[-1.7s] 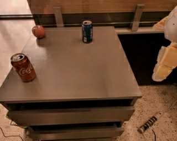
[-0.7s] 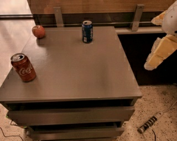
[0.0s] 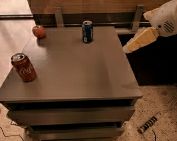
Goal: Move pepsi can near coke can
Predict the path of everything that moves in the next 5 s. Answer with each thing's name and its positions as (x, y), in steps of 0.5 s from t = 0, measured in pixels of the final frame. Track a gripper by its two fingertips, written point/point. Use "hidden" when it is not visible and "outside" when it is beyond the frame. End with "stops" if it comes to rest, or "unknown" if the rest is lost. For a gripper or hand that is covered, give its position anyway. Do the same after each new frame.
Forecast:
robot gripper: (125, 50)/(144, 15) (117, 41)/(139, 9) (113, 37)/(136, 8) (106, 34)/(129, 12) (99, 34)/(122, 16) (92, 35)/(115, 19) (85, 35)/(106, 21) (84, 36)/(105, 22) (82, 39)/(101, 25) (81, 41)/(98, 26) (79, 36)/(90, 25)

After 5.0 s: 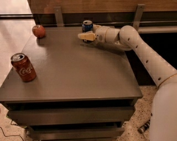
blue pepsi can: (87, 32) (86, 32) (85, 32) (85, 32) (86, 30) (87, 28) (83, 31) (76, 35) (67, 40) (65, 44) (60, 50)
robot gripper: (79, 36)/(90, 25) (80, 34)/(85, 27) (80, 34)/(83, 28) (80, 33)/(83, 27) (80, 32)/(84, 26) (80, 30)/(84, 24) (76, 33)/(81, 26) (69, 38)/(73, 30) (59, 44)/(64, 34) (57, 47)/(62, 37) (52, 53)/(57, 44)

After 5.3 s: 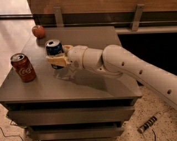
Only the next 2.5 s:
blue pepsi can: (56, 54) (53, 60) (50, 62) (49, 63) stops
robot gripper: (47, 58)/(52, 48) (44, 64)/(49, 53) (42, 67)/(47, 56) (40, 68)/(46, 56) (38, 69)/(48, 54) (37, 70)/(49, 53)

